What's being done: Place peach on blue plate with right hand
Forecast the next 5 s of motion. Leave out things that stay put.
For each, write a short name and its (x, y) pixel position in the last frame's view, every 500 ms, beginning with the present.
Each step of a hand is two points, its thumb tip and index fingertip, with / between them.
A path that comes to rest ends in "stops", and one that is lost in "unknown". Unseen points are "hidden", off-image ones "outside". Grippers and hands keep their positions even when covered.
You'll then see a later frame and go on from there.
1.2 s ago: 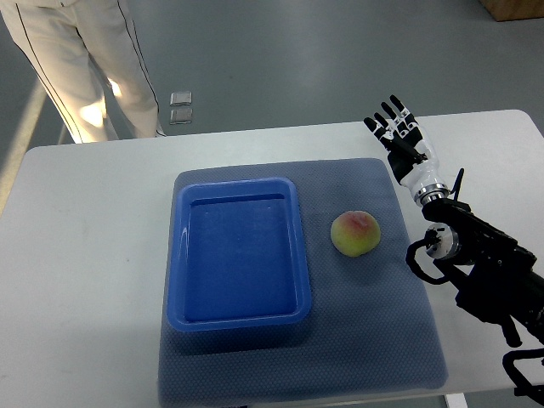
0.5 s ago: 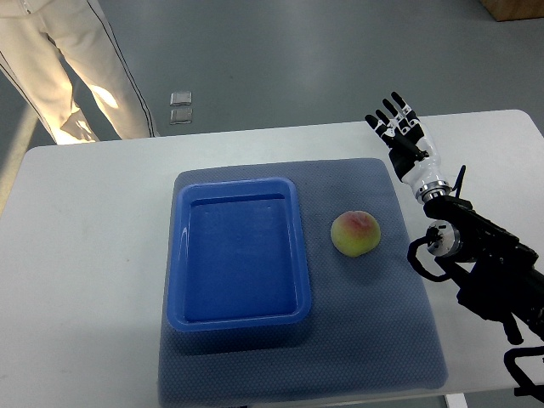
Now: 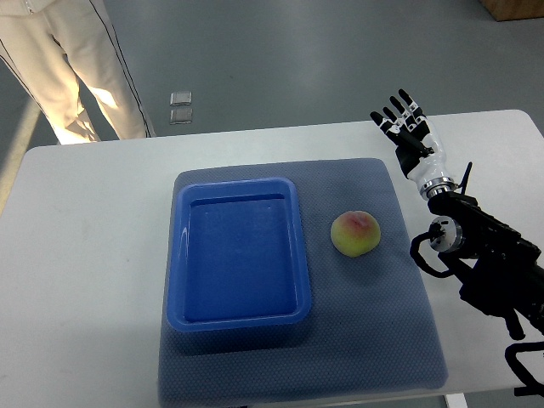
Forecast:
yellow-red peach: (355, 234) (355, 234) (355, 234) (355, 234) (355, 234) (355, 234) (355, 234) (355, 234) (353, 230) (338, 206) (301, 191)
black and white robot hand: (388, 133)/(373, 114) (384, 120)/(369, 101) (370, 104)/(373, 91) (360, 125)/(357, 97) (356, 175)/(323, 116) (375, 227)/(321, 191) (381, 251)/(322, 223) (377, 252)/(324, 226) (371, 246)/(324, 224) (355, 224)/(308, 200) (319, 210)/(271, 184)

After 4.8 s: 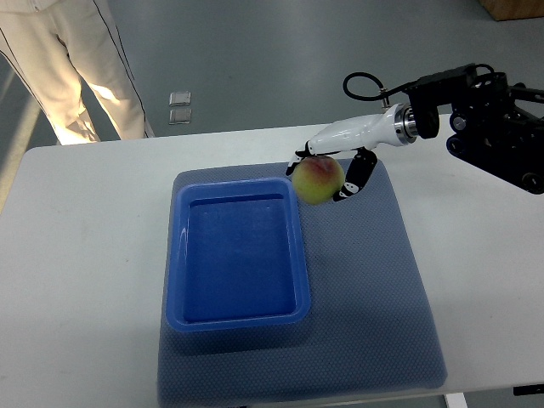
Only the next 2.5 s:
yellow-red peach: (318, 179) (274, 210) (230, 240) (207, 263) (203, 269) (203, 269)
black and white robot hand: (335, 199)/(287, 173) (293, 227)/(245, 201) (252, 255)/(202, 229) (240, 258)/(186, 224) (264, 210)/(233, 162) (323, 136)/(323, 108)

